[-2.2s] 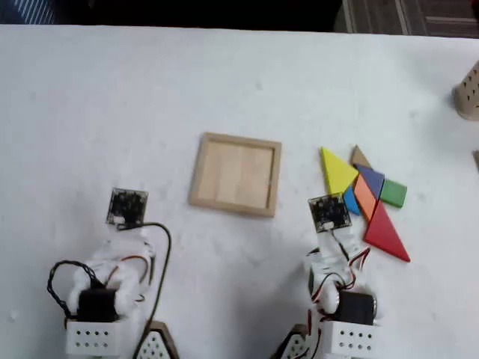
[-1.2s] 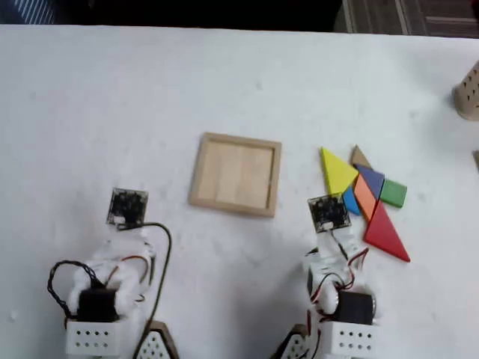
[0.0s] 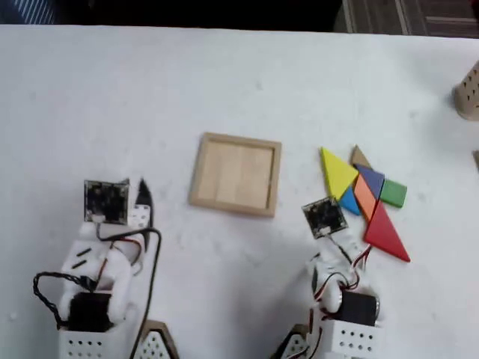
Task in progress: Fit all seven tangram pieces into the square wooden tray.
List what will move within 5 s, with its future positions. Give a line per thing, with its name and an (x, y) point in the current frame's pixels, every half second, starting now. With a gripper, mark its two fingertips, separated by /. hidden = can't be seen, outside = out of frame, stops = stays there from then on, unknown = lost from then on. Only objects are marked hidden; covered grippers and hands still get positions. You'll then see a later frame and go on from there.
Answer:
square wooden tray: (236, 174) (236, 174) (236, 174) (234, 175) (232, 176) (230, 181) (229, 187) (227, 193) stops
left gripper: (127, 179)/(142, 177) (137, 159)/(163, 158) (173, 169)/(198, 173) (186, 174)/(206, 178) (193, 175)/(207, 179) (191, 178)/(206, 181) (187, 180)/(204, 183) (183, 182)/(202, 186) (163, 178)/(179, 181) (151, 173)/(166, 175) (147, 172)/(164, 173)
right gripper: (315, 251)/(326, 246) (315, 251)/(326, 246) (317, 251)/(327, 246) (317, 251)/(328, 246) (317, 251)/(328, 246) (317, 248)/(328, 244) (317, 245)/(328, 241) (317, 241)/(328, 238) (311, 222)/(325, 219) (289, 192)/(307, 189) (267, 174)/(287, 172)

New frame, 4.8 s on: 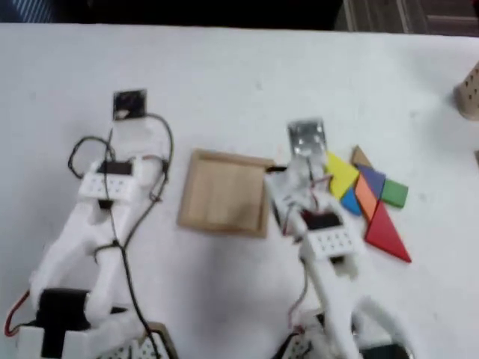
small blue triangle: (350, 201) hidden hidden (350, 201) (350, 201) (349, 201) (346, 204) (341, 209) stops
orange parallelogram: (364, 197) (364, 197) (364, 197) hidden (364, 197) (363, 197) (361, 202) (358, 207) stops
green square: (394, 193) (394, 193) (394, 193) hidden hidden (394, 195) (394, 202) (393, 210) stops
large red triangle: (385, 234) (385, 234) (385, 234) (385, 234) (385, 234) (385, 234) (385, 238) (385, 242) (385, 244) hidden hidden
left gripper: (147, 171)/(164, 173) (147, 173)/(165, 174) (147, 173)/(165, 174) (147, 173)/(165, 174) (150, 173)/(168, 174) (155, 175)/(175, 177) stops
right gripper: (268, 171)/(290, 168) (266, 179)/(283, 177) (259, 175)/(275, 172) (330, 174)/(349, 175) (362, 175)/(381, 179) (362, 172)/(382, 179) (362, 176)/(382, 184) (362, 181)/(381, 189) (362, 182)/(381, 190) (358, 179)/(378, 188) (359, 177)/(379, 187)

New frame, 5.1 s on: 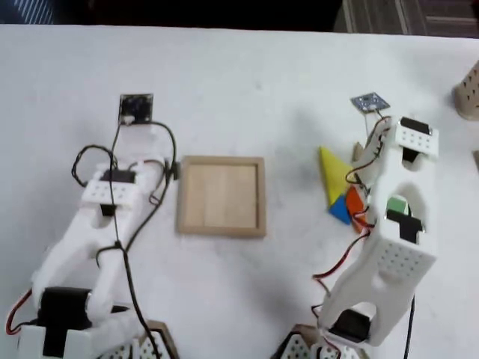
right gripper: (360, 177)/(380, 187) (363, 184)/(382, 192) (367, 185)/(386, 194) (366, 184)/(385, 193) (365, 184)/(385, 192) (366, 183)/(386, 191) (369, 182)/(388, 190) (368, 181)/(388, 188) (365, 178)/(385, 185) (362, 175)/(383, 183) (359, 172)/(381, 180)

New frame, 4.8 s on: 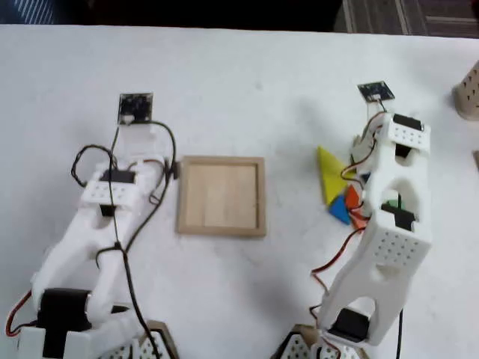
purple triangle: (373, 185) (372, 187) (371, 199) (371, 200) (373, 206) (374, 210) (376, 212) (378, 217) (381, 217) (382, 215) (386, 212)
large red triangle: hidden hidden (384, 245) (384, 246) (386, 248) (388, 250) (388, 251) stops
right gripper: (360, 173)/(381, 181) (356, 169)/(378, 178) (346, 166)/(368, 174) (349, 184)/(371, 191) (357, 194)/(378, 201) (363, 202)/(385, 210) (367, 203)/(388, 212) (368, 212)/(390, 218) (373, 212)/(394, 218) (373, 210)/(394, 217) (376, 205)/(397, 211)

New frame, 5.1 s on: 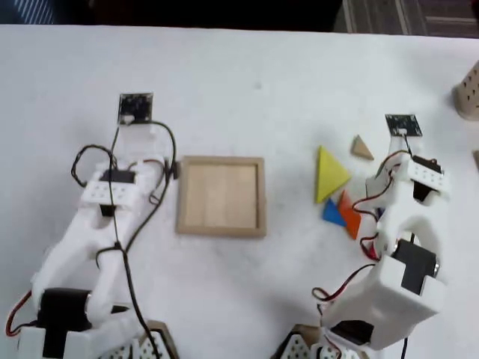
purple triangle: (386, 211) (387, 210) (387, 208) (386, 208) (382, 211) (376, 216) (377, 217) (379, 219) (380, 224) (382, 222) (380, 218)
right gripper: (377, 204)/(397, 210) (378, 203)/(398, 210) (378, 202)/(398, 209) (377, 202)/(397, 209) (372, 201)/(393, 210) (367, 204)/(390, 213) (366, 208)/(388, 217) (367, 212)/(389, 221) (366, 218)/(389, 226) (370, 216)/(391, 224) (369, 212)/(388, 219)

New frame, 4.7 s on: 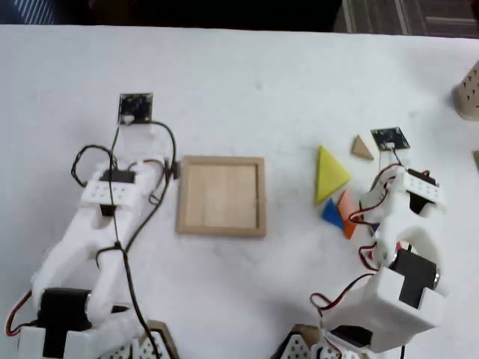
purple triangle: (383, 221) (377, 216) (357, 205) (284, 183) (243, 184) (239, 185) (239, 185) (239, 185) (239, 185) hidden hidden
left gripper: (156, 175)/(177, 177) (156, 175)/(177, 177) (154, 175)/(175, 177) (147, 173)/(168, 174) (146, 173)/(168, 174) (146, 173)/(168, 174) (162, 180)/(183, 185) (184, 189)/(204, 197) (216, 190)/(232, 202) (230, 185)/(246, 198) (237, 181)/(253, 195)
right gripper: (372, 215)/(391, 223) (367, 209)/(386, 217) (347, 200)/(366, 205) (274, 181)/(294, 179) (233, 184)/(253, 178) (244, 186)/(267, 180) (307, 200)/(332, 199) (339, 226)/(363, 229) (345, 240)/(365, 245) stops

